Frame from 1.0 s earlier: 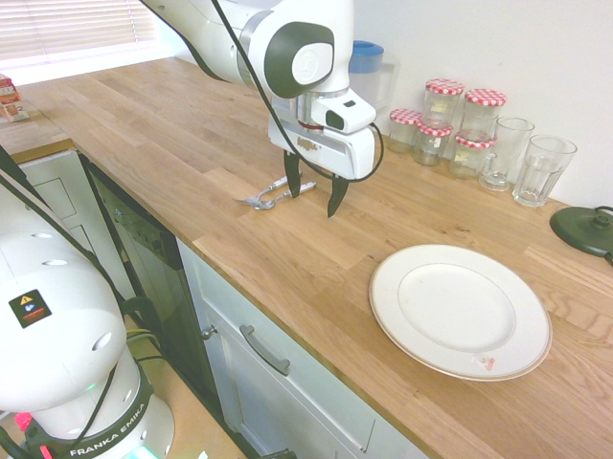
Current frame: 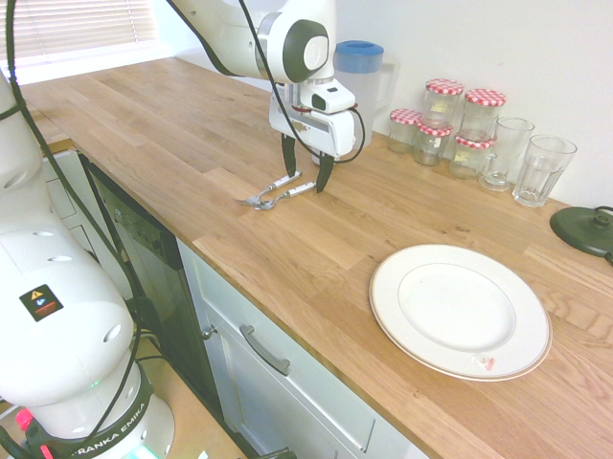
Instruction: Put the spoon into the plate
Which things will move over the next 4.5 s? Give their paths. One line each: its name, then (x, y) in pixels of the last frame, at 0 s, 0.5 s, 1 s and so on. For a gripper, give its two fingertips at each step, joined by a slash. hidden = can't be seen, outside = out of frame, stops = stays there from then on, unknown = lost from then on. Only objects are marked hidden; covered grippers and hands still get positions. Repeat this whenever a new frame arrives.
white-handled spoon: (284, 196) (284, 196) (284, 196) (284, 196) (285, 197) (309, 198) (358, 204) (419, 270) (452, 300) (456, 299)
robot gripper: (291, 177)/(318, 193) (294, 185)/(320, 201) (297, 186)/(314, 199) (299, 188)/(309, 195) (301, 188)/(306, 193) (328, 189)/(333, 194) (381, 192)/(387, 197) (443, 255)/(449, 262) (473, 286)/(480, 294) (473, 282)/(486, 294)

